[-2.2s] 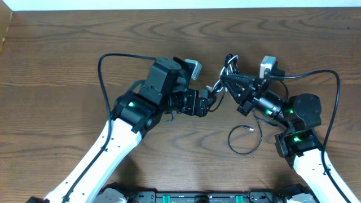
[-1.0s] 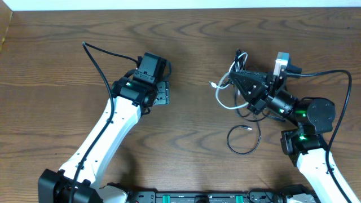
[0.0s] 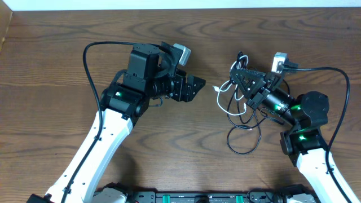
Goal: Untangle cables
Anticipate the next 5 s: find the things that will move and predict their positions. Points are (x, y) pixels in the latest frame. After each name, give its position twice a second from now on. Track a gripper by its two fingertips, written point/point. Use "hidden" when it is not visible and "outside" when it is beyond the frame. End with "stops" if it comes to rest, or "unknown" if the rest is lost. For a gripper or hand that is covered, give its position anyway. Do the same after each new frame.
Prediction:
white cable: (232, 89) (227, 99) (221, 109) (218, 115) (218, 116) (218, 116) (214, 118) (210, 120) (209, 119) (207, 112) (204, 105)
black cable: (250, 108) (249, 109) (248, 110) (247, 111) (247, 112) (246, 112) (245, 112) (244, 113) (242, 113) (240, 111) (237, 109)
robot's left gripper: (187, 73)/(204, 82) (188, 72)/(204, 85) (189, 73)/(203, 90) (202, 77)/(209, 101) (210, 76)/(212, 107) (218, 84)/(217, 115) (218, 86)/(217, 113) (218, 95)/(218, 105) (216, 97)/(216, 98) (206, 85)/(206, 86) (199, 87)/(199, 88)
robot's right gripper: (232, 71)/(232, 71) (218, 100)/(218, 100) (223, 120)/(223, 120) (224, 123)/(224, 123) (224, 124)/(224, 124) (223, 126)/(223, 126) (221, 126)/(221, 126) (216, 132)/(216, 132) (219, 127)/(218, 124) (227, 129)/(222, 104) (232, 118)/(229, 95)

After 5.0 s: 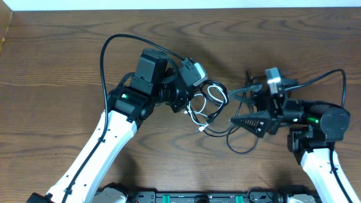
white cable: (204, 105) (205, 107) (208, 110) (209, 113) (209, 115) (210, 114) (208, 113) (208, 113) (212, 113) stops
robot's left gripper: (199, 87)/(199, 88) (199, 90)/(199, 91) (202, 92)/(202, 93) (207, 96)/(207, 97) (204, 98)/(205, 99) (206, 95)/(206, 96) (206, 94)/(206, 95) (204, 94)/(205, 95) (202, 99)/(203, 100) (197, 103)/(197, 104) (196, 104)/(197, 104)
robot's right gripper: (232, 118)/(229, 95) (234, 104)/(235, 89) (233, 98)/(237, 85) (226, 101)/(227, 93) (227, 99)/(229, 91) (228, 102)/(231, 93) (230, 98)/(230, 98) (230, 98)/(230, 98) (231, 92)/(231, 92) (232, 90)/(232, 90) (233, 86)/(233, 86)

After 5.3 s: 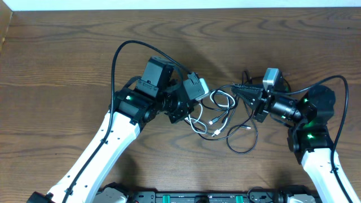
white cable: (210, 113) (209, 113) (208, 114) (208, 113) (208, 113) (208, 114) (207, 118) (203, 122) (202, 118) (201, 104) (202, 87)
black cable: (239, 109) (238, 109) (237, 110) (237, 110) (237, 110) (238, 110) (237, 111) (236, 112) (235, 111) (235, 106) (233, 100)
robot's left gripper: (197, 101)/(198, 102) (202, 96)/(203, 97) (202, 96)/(203, 97) (202, 96)/(202, 97) (200, 99)/(200, 101) (197, 107)/(198, 108) (197, 109)/(197, 110) (196, 111)/(196, 112) (190, 108)/(190, 109) (196, 82)/(196, 83) (192, 63)/(193, 63)
robot's right gripper: (233, 88)/(233, 88) (221, 100)/(222, 95) (221, 99)/(221, 99) (221, 98)/(221, 98) (222, 94)/(222, 94) (222, 94)/(222, 94) (221, 95)/(222, 94) (220, 105)/(222, 98) (221, 112)/(223, 105) (222, 115)/(226, 108) (220, 114)/(226, 108)

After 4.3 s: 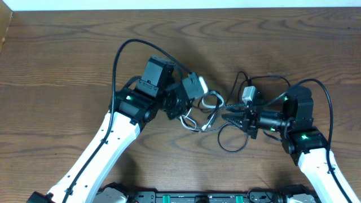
white cable: (201, 111) (202, 94) (202, 77) (206, 78) (209, 81) (210, 85) (210, 89) (205, 91) (207, 95) (211, 97) (213, 98)
black cable: (235, 109) (233, 102) (232, 96) (233, 97) (235, 98) (236, 99) (236, 100) (234, 101) (234, 103) (236, 104) (237, 105)
robot's left gripper: (192, 96)/(193, 97) (196, 68)/(197, 69) (192, 59)/(193, 59) (202, 65)/(203, 66) (208, 69)/(209, 70) (215, 77)/(216, 78) (216, 83)/(217, 84) (206, 83)/(207, 84) (206, 83)/(207, 84) (216, 90)/(217, 91) (220, 93)/(220, 94)
robot's right gripper: (222, 115)/(224, 108) (220, 116)/(225, 109) (222, 108)/(228, 104) (225, 101)/(229, 99) (226, 100)/(229, 98) (228, 97)/(232, 96) (229, 90)/(233, 89) (223, 92)/(231, 83) (216, 93)/(224, 85) (218, 87)/(226, 82) (219, 86)/(225, 82)

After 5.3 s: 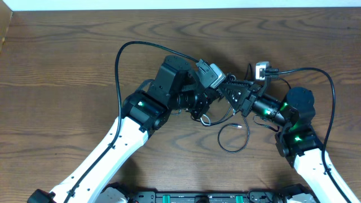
white cable: (214, 98) (213, 98) (214, 97) (218, 92) (218, 90) (218, 91) (219, 92) (217, 93) (213, 93) (207, 91) (203, 89)
robot's left gripper: (220, 94)/(220, 94) (219, 93)/(220, 94) (218, 92)/(219, 93) (214, 88)/(215, 89) (208, 85)/(209, 85) (205, 85)/(206, 85) (205, 86)/(206, 87) (205, 86)/(206, 87) (196, 82)/(197, 83) (190, 79)/(191, 80) (187, 78)/(188, 78)
robot's right gripper: (220, 85)/(224, 83) (221, 84)/(223, 83) (222, 84)/(222, 84) (220, 82)/(220, 82) (219, 84)/(219, 84) (220, 88)/(220, 88) (221, 90)/(221, 90) (220, 92)/(220, 92) (217, 109)/(217, 109) (218, 132)/(218, 132) (216, 133)/(215, 129)

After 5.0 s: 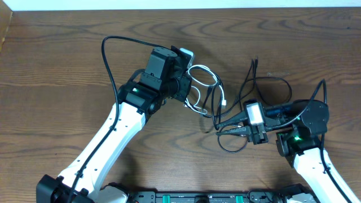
white cable: (203, 89) (189, 89) (187, 89) (193, 91) (198, 94) (204, 96) (209, 97) (213, 98) (213, 99) (212, 99) (210, 99)
robot's left gripper: (187, 78)/(188, 78) (187, 78)/(188, 78) (187, 78)/(188, 79) (198, 84)/(199, 84) (204, 86)/(205, 87) (210, 89)/(211, 89) (221, 95)/(221, 95) (224, 98)/(225, 99) (224, 98)/(224, 99) (216, 90)/(216, 91) (215, 87)/(216, 87)
robot's right gripper: (216, 133)/(215, 129) (215, 133)/(213, 123) (213, 102)/(221, 92) (219, 92)/(229, 89) (220, 92)/(231, 90) (223, 81)/(230, 84) (225, 81)/(229, 83) (227, 81)/(228, 82) (228, 81)/(228, 81) (225, 85)/(225, 85) (219, 94)/(227, 94)

